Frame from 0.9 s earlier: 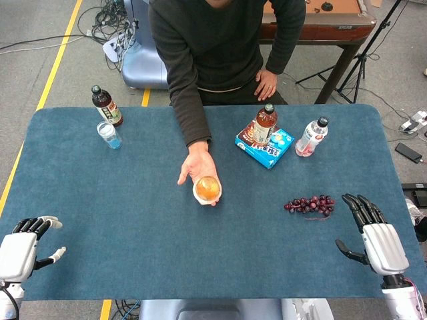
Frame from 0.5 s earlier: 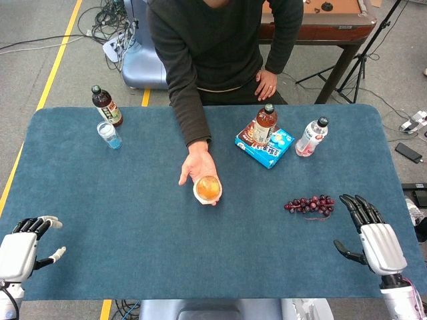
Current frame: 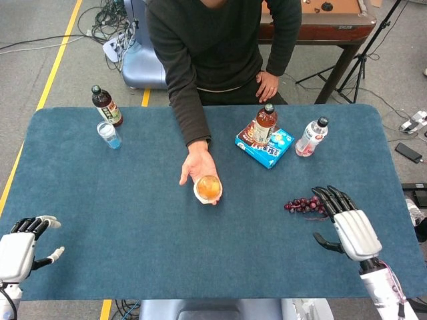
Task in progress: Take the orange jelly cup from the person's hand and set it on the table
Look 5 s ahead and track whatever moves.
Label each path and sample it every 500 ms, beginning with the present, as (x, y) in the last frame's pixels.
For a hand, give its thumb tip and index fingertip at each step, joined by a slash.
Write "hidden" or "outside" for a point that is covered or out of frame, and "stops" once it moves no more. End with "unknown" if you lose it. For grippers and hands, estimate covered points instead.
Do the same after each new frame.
orange jelly cup: (208, 189) (208, 189) (208, 189) (208, 189) (208, 189) (207, 191) (207, 189) (209, 187) (227, 186) (252, 184) (255, 190)
left robot hand: (63, 248)/(59, 225) (62, 249)/(58, 226) (61, 249)/(57, 226) (60, 250)/(56, 227) (58, 251)/(54, 228) stops
right robot hand: (314, 233)/(312, 189) (269, 215)/(257, 173) (239, 207)/(226, 172) (218, 201)/(203, 171) (211, 201)/(198, 174) (206, 200)/(197, 182) (203, 196)/(196, 181) (205, 194)/(199, 179) (224, 192)/(217, 176) (247, 190)/(242, 176) (252, 192)/(249, 182)
human hand on the left: (181, 184)/(202, 201) (181, 184)/(202, 201) (181, 184)/(202, 201) (181, 184)/(202, 201) (181, 185)/(202, 202) (180, 185)/(202, 203) (179, 183)/(201, 201) (180, 183)/(202, 201) (181, 186)/(201, 199) (184, 187)/(197, 192) (185, 187)/(196, 191)

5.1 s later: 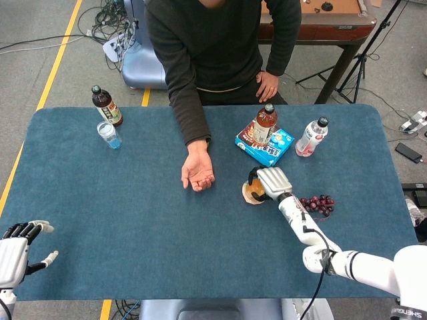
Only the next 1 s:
right robot hand: (252, 193)/(250, 183) (263, 187)/(254, 164) (320, 200)/(314, 173)

